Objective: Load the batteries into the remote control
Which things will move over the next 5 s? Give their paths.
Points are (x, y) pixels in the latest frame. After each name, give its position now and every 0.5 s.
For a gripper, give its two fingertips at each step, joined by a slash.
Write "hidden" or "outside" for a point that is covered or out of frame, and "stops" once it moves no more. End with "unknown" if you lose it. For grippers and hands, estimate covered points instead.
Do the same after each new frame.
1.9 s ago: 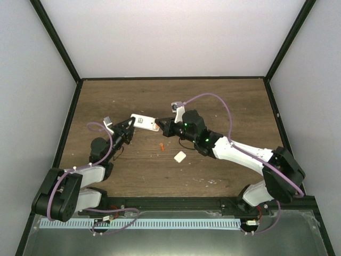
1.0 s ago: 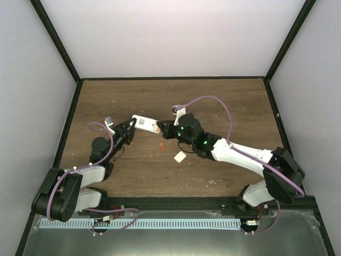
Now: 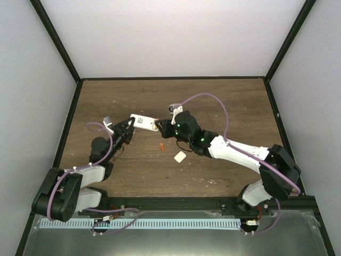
robot's right gripper: (156, 123)/(160, 122) (155, 122)/(162, 121) (162, 113)/(173, 114) (166, 114)/(172, 120) (162, 116)/(166, 122) (161, 116)/(163, 121) (161, 117)/(162, 121) (162, 118)/(162, 122) (162, 120)/(162, 123) stops

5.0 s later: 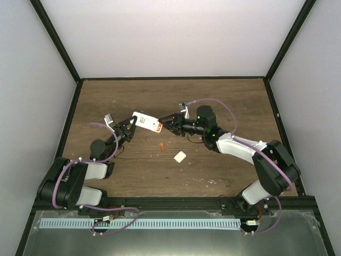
white remote control: (147, 122) (135, 122) (124, 121) (125, 126) (125, 127) (126, 127) (128, 130) (135, 132) (134, 133) (136, 132) (138, 132)
orange battery: (159, 126) (148, 123) (138, 121) (138, 127) (139, 127) (139, 128) (141, 132) hidden hidden hidden hidden
orange battery: (163, 147) (163, 147) (163, 147) hidden hidden hidden (148, 132) (143, 133) (146, 135) stops
robot's left gripper: (136, 117)/(136, 117) (123, 118)/(123, 117) (114, 119)/(114, 118) (115, 124)/(115, 123) (115, 125)/(115, 124) (116, 125)/(116, 124) (120, 127)/(120, 126) (125, 128)/(125, 127) (126, 128)/(126, 127) (128, 127)/(129, 127) (130, 127)/(130, 126)
robot's right gripper: (160, 120)/(162, 124) (166, 118)/(174, 119) (158, 143)/(165, 141) (159, 149)/(166, 147) (161, 149)/(164, 148) (163, 147)/(164, 147) (148, 135)/(149, 135) (147, 136)/(148, 136) (148, 138)/(148, 138) (150, 138)/(150, 138) (152, 139)/(153, 139)

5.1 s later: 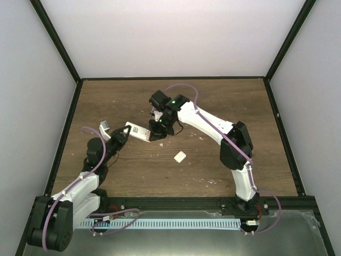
white remote control: (138, 132) (139, 133) (139, 134) (139, 135) (139, 135) (140, 134) (141, 134) (140, 133) (140, 133) (139, 132) (145, 130)
robot's right gripper: (152, 139)/(153, 139) (152, 139)/(153, 140) (152, 140)/(153, 140) (151, 140)/(152, 140) (151, 140)/(152, 140) (152, 139)/(153, 139) (151, 139)/(153, 139) (150, 137)/(153, 138) (149, 136)/(152, 136) (148, 131)/(154, 132) (164, 120)/(178, 121)

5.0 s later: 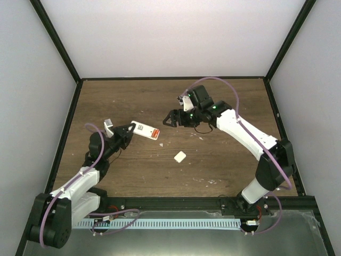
white remote control: (145, 130) (153, 137) (155, 138) (155, 137) (155, 136) (155, 136) (155, 137) (154, 137) (153, 137) (153, 136) (151, 135)
orange battery: (156, 134) (162, 142) (164, 144) (164, 144) (164, 144) (164, 144) (163, 145) (162, 145) (161, 144) stops
orange battery: (154, 133) (161, 141) (162, 143) (162, 142) (161, 142) (161, 143) (161, 143) (160, 143) (160, 143) stops
robot's left gripper: (135, 126)/(136, 125) (145, 130)/(145, 129) (147, 130)/(147, 129) (148, 128)/(148, 127) (148, 128)/(148, 127) (148, 129)/(148, 128) (146, 129)/(146, 128) (146, 129)/(146, 128) (146, 129)/(146, 128) (146, 127)/(146, 126) (145, 126)/(145, 125)
robot's right gripper: (164, 123)/(178, 123) (156, 127)/(169, 127) (158, 136)/(169, 135) (156, 143)/(168, 141) (155, 144)/(166, 142) (157, 144)/(166, 142) (157, 144)/(166, 142) (156, 144)/(165, 143) (157, 144)/(164, 142) (156, 143)/(162, 142) (156, 142)/(161, 140)

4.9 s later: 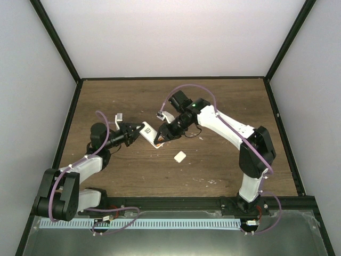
robot's right gripper: (156, 142)/(162, 141) (156, 140)/(159, 139) (159, 136)/(166, 135) (162, 140)/(169, 139) (158, 140)/(164, 140) (158, 142)/(162, 142) (158, 141)/(161, 141) (158, 141)/(160, 142) (159, 140)/(164, 140) (172, 137)/(184, 133) (185, 123)/(205, 115)

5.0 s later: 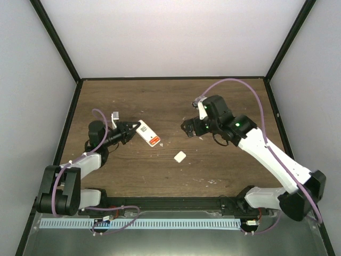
white remote control: (148, 133) (147, 131) (146, 135) (146, 136) (150, 138) (149, 143) (149, 143) (150, 145) stops
orange battery: (155, 141) (155, 139) (154, 142) (154, 142) (159, 144) (158, 148) (158, 148) (159, 150) hidden hidden hidden
orange battery: (153, 139) (153, 137) (152, 141) (153, 141) (157, 143) (156, 147) (156, 147) (157, 149) (158, 150) hidden hidden
white battery cover: (180, 157) (180, 157) (180, 157) hidden hidden (180, 157) (179, 157) (165, 148) (162, 150) (159, 151) (159, 151)
robot's left gripper: (140, 125)/(140, 124) (140, 122)/(140, 121) (139, 126)/(139, 125) (138, 128)/(138, 127) (142, 130)/(143, 129) (140, 136)/(141, 135) (141, 137)/(141, 136) (142, 138)/(143, 137) stops
robot's right gripper: (183, 125)/(203, 117) (184, 131)/(202, 122) (181, 153)/(197, 143) (176, 160)/(191, 148) (176, 163)/(188, 152) (178, 161)/(186, 153) (178, 161)/(184, 154) (163, 152)/(168, 145) (161, 155)/(165, 148) stops

